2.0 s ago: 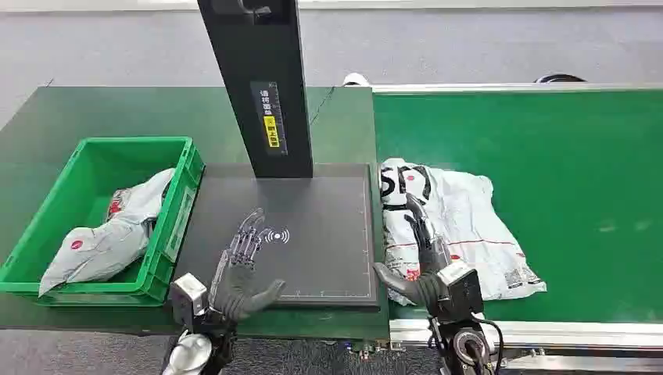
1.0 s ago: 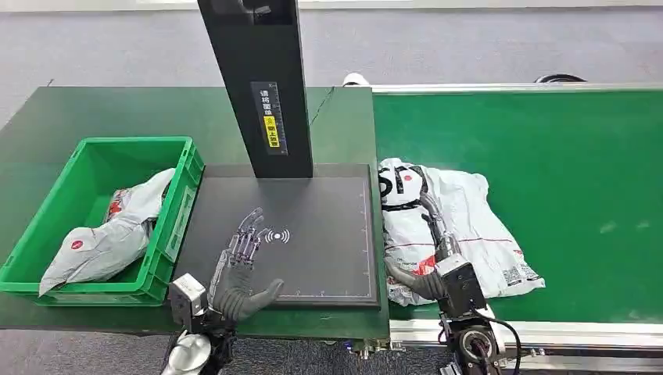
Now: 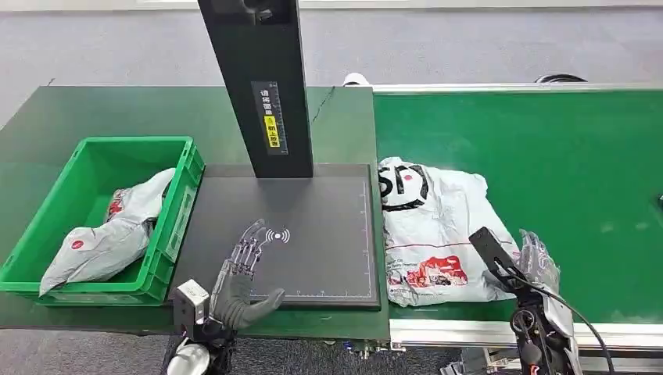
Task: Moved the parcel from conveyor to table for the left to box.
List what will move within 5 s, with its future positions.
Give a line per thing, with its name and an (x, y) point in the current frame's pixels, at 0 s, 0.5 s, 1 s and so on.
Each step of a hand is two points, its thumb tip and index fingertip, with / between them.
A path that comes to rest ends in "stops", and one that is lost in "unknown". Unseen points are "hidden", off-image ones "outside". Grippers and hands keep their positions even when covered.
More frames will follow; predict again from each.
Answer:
white parcel with black SF logo: (449, 235) (444, 235) (435, 234) (431, 234) (430, 234) (431, 222) (492, 168) (558, 137) (517, 161) (420, 202) (323, 243)
left robot hand: (282, 292)/(262, 221) (282, 292)/(261, 221) (277, 292)/(255, 223) (274, 292)/(251, 223) (273, 293)/(248, 223) (271, 294)/(245, 225) (272, 296)/(249, 223) (272, 293)/(248, 220) (254, 280)/(221, 215) (227, 264)/(183, 208) (200, 248)/(144, 202)
right robot hand: (485, 272)/(522, 231) (482, 277)/(515, 238) (469, 285)/(486, 252) (455, 284)/(468, 254) (450, 282)/(465, 252) (450, 264)/(469, 240) (501, 244)/(530, 229) (558, 240)/(597, 234) (521, 252)/(558, 243) (434, 271)/(461, 251) (347, 290)/(365, 259)

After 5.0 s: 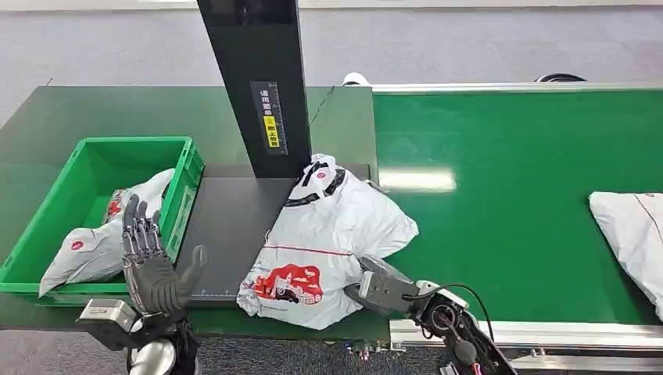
white parcel with black SF logo: (323, 243) (316, 242) (308, 241) (307, 241) (308, 241) (307, 240) (307, 233) (307, 229) (303, 220) (281, 193) (236, 168)
white parcel with red stripe and print: (651, 259) (643, 259) (636, 259) (628, 259) (621, 259) (614, 259) (607, 260) (600, 261) (593, 260) (587, 260) (581, 260)
left robot hand: (200, 248)/(144, 202) (210, 253)/(154, 202) (220, 258)/(164, 203) (246, 273)/(200, 209) (277, 290)/(243, 216) (296, 295)/(288, 219) (300, 270)/(299, 212) (299, 251)/(294, 212) (282, 237)/(273, 209) (251, 226)/(233, 196) (212, 228)/(184, 192)
right robot hand: (347, 290)/(365, 259) (354, 282)/(372, 249) (361, 273)/(380, 239) (363, 274)/(380, 230) (364, 278)/(378, 221) (363, 280)/(378, 215) (359, 273)/(382, 209) (361, 271)/(387, 206) (367, 273)/(393, 207) (369, 272)/(399, 205) (372, 269)/(403, 203)

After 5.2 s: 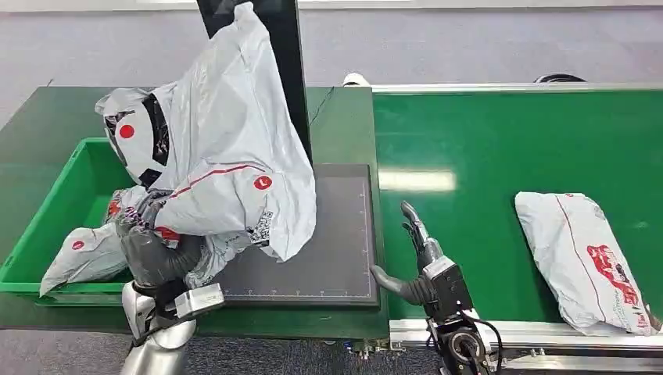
white parcel with black SF logo: (215, 161) (128, 150) (114, 173) (102, 186) (102, 186) (113, 184) (129, 182) (141, 181) stops
white parcel with red stripe and print: (578, 260) (570, 260) (559, 259) (550, 258) (543, 258) (537, 259) (530, 259) (522, 259) (513, 259) (505, 259) (497, 259)
left robot hand: (195, 231)/(163, 194) (138, 189)/(107, 167) (118, 198)/(89, 180) (99, 204)/(70, 188) (92, 202)/(62, 180) (105, 194)/(71, 158) (123, 186)/(72, 143) (127, 186)/(41, 153) (127, 210)/(32, 170) (222, 274)/(170, 191) (277, 298)/(250, 208)
right robot hand: (373, 268)/(404, 202) (382, 278)/(415, 212) (381, 280)/(412, 214) (380, 280)/(410, 214) (379, 280)/(410, 214) (378, 280)/(410, 214) (379, 280)/(410, 214) (380, 276)/(411, 211) stops

